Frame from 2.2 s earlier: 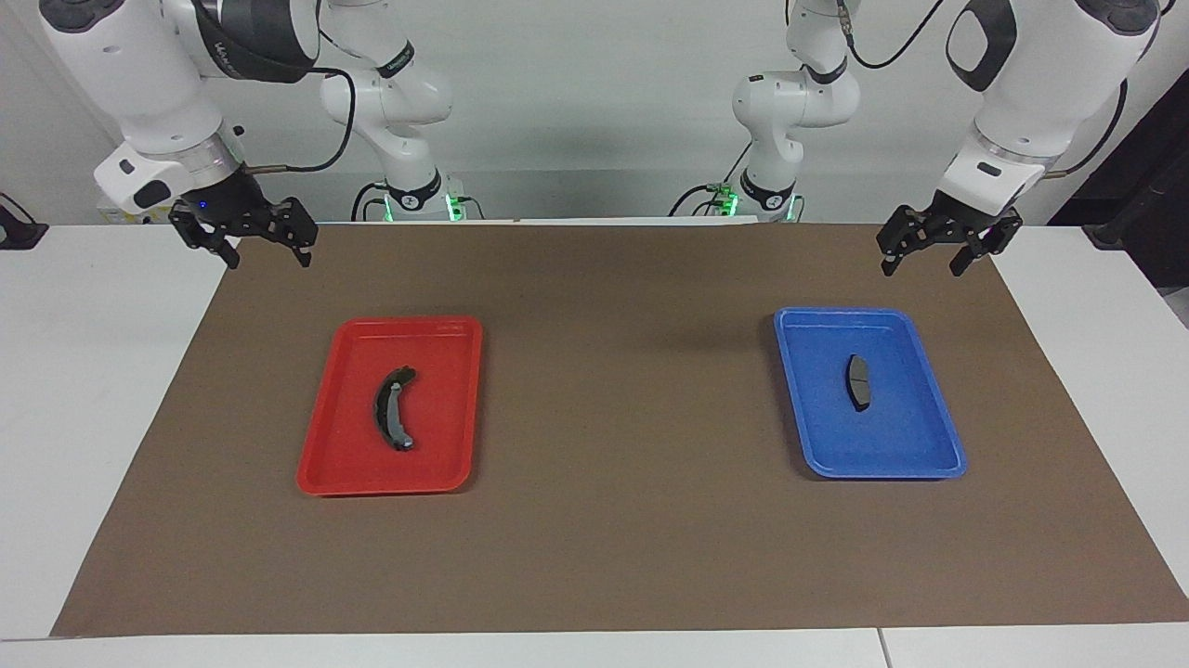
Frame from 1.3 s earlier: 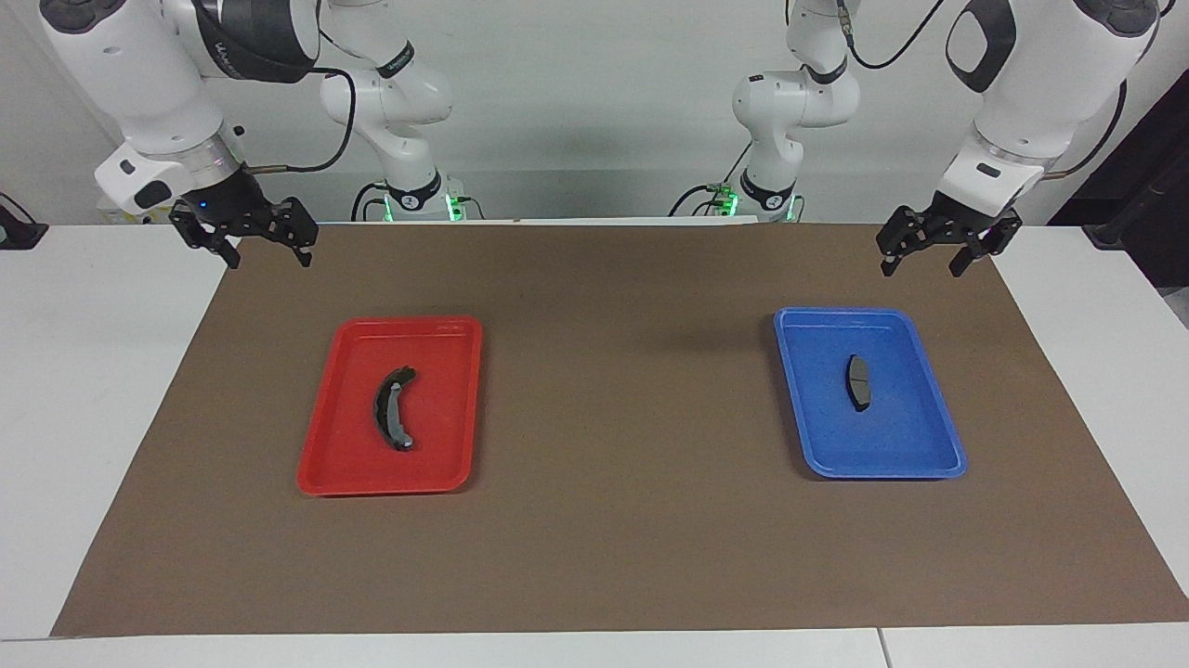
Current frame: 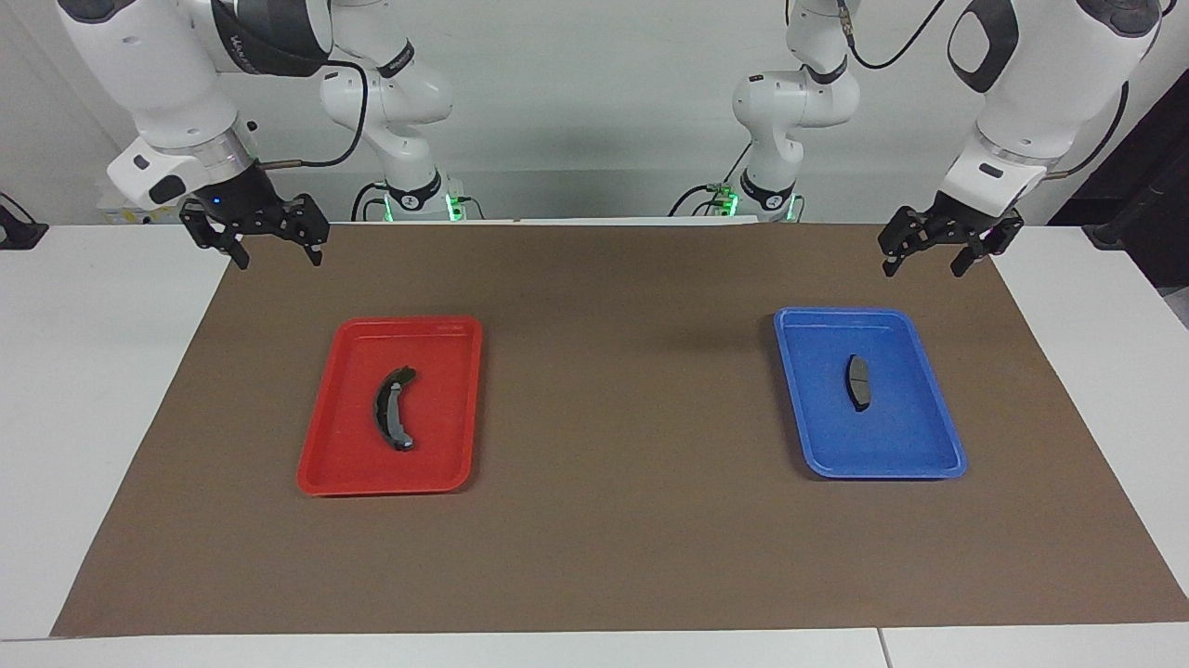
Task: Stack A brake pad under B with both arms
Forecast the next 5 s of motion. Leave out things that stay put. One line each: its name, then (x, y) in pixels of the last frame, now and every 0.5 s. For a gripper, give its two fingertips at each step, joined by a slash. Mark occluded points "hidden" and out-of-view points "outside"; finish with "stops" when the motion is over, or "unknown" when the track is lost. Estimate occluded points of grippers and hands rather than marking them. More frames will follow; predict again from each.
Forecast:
small flat dark brake pad: (858, 382) (858, 382) (858, 382) (858, 382) (858, 382) (858, 382) (858, 382) (861, 383) (846, 383) (728, 373) (634, 365)
robot's left gripper: (893, 272)/(956, 271) (903, 274)/(966, 272) (902, 289)/(962, 290) (864, 349)/(916, 350) (840, 366)/(889, 369) (836, 380)/(884, 383) (843, 386)/(870, 387) (850, 383)/(871, 385) (847, 383)/(871, 383) (705, 367)/(728, 365) (612, 367)/(634, 364)
robot's right gripper: (248, 264)/(316, 261) (245, 273)/(314, 270) (301, 325)/(367, 322) (333, 366)/(394, 364) (355, 389)/(407, 386) (361, 402)/(406, 399) (366, 407)/(407, 404) (362, 408)/(399, 404) (373, 408)/(395, 405) (372, 408)/(395, 405) (362, 399)/(386, 396)

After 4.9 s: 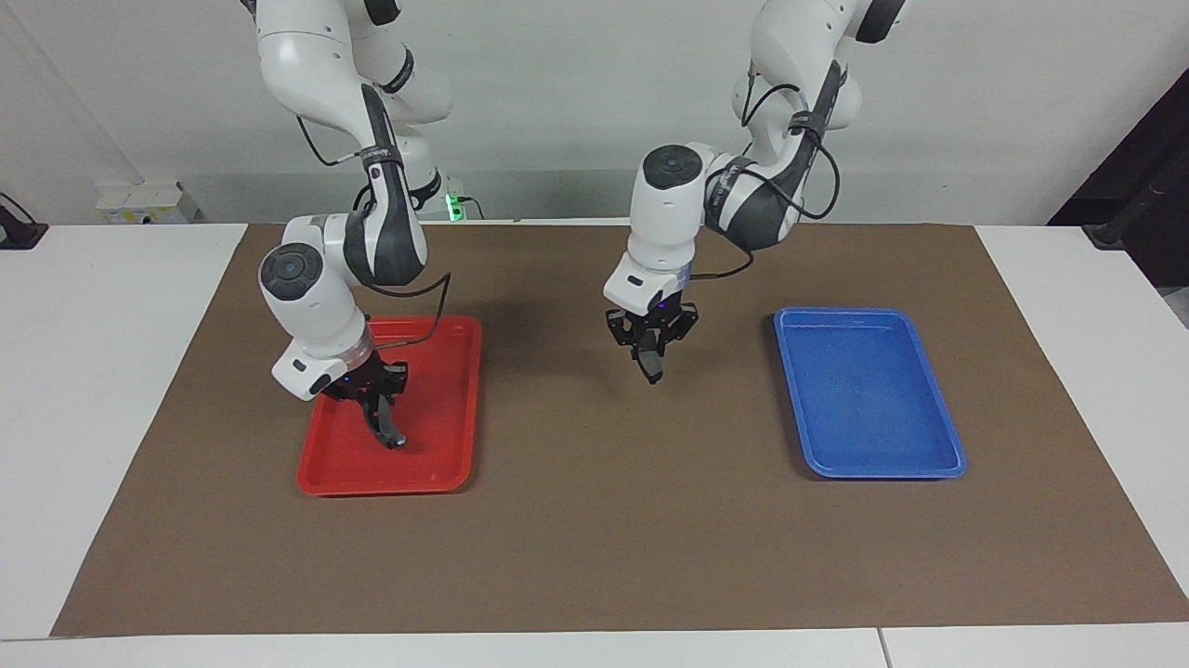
curved dark brake shoe: (383, 406) (375, 400) (373, 395) (375, 392) (393, 390) (454, 383) (549, 377) (573, 382) (582, 383) stops
small flat dark brake pad: (648, 358) (600, 381) (586, 386) stops
robot's left gripper: (632, 359)/(655, 356) (582, 387)/(603, 384) (570, 389)/(591, 386) (570, 394)/(595, 391) (582, 404)/(633, 394) (664, 367)/(722, 358) (806, 311)/(870, 306) (901, 258)/(965, 252) (897, 260)/(960, 254) stops
robot's right gripper: (366, 404)/(390, 401) (357, 395)/(381, 392) (355, 390)/(380, 388) (360, 386)/(384, 383) (377, 382)/(402, 378) (440, 376)/(464, 373) (531, 366)/(555, 365) (559, 382)/(581, 381) (564, 380)/(585, 378) stops

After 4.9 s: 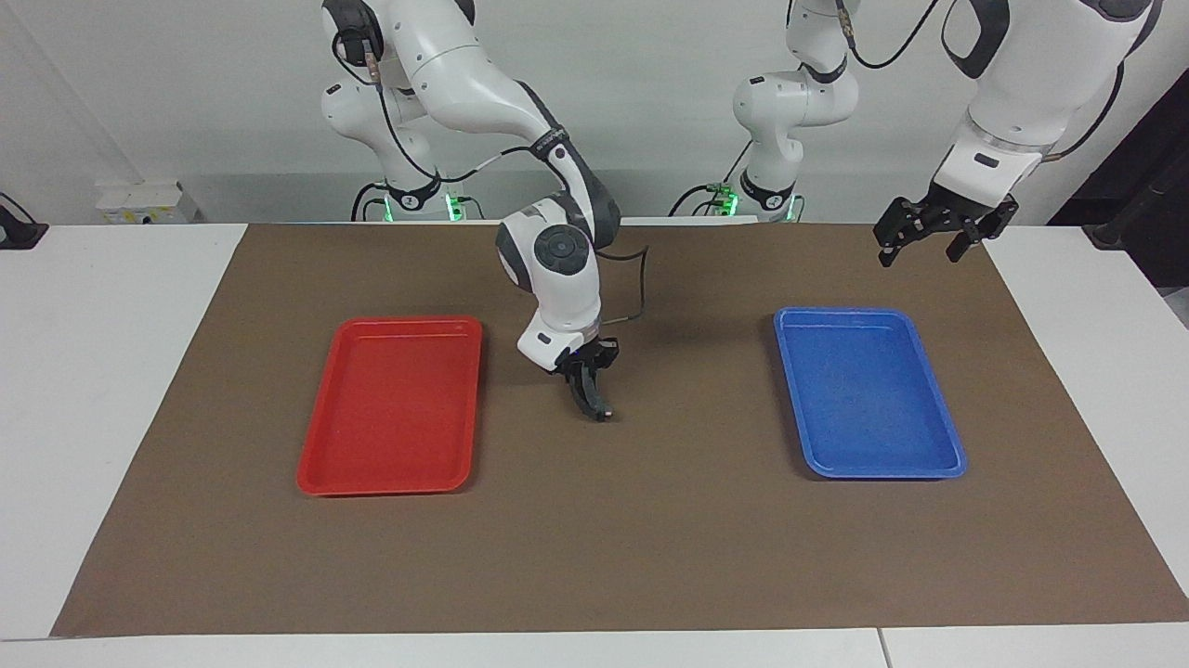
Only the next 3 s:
robot's right gripper: (569, 380)/(591, 378) (567, 380)/(590, 378) (557, 379)/(607, 374) (480, 359)/(535, 360) (359, 290)/(419, 295) (275, 261)/(340, 260) (248, 254)/(313, 254)

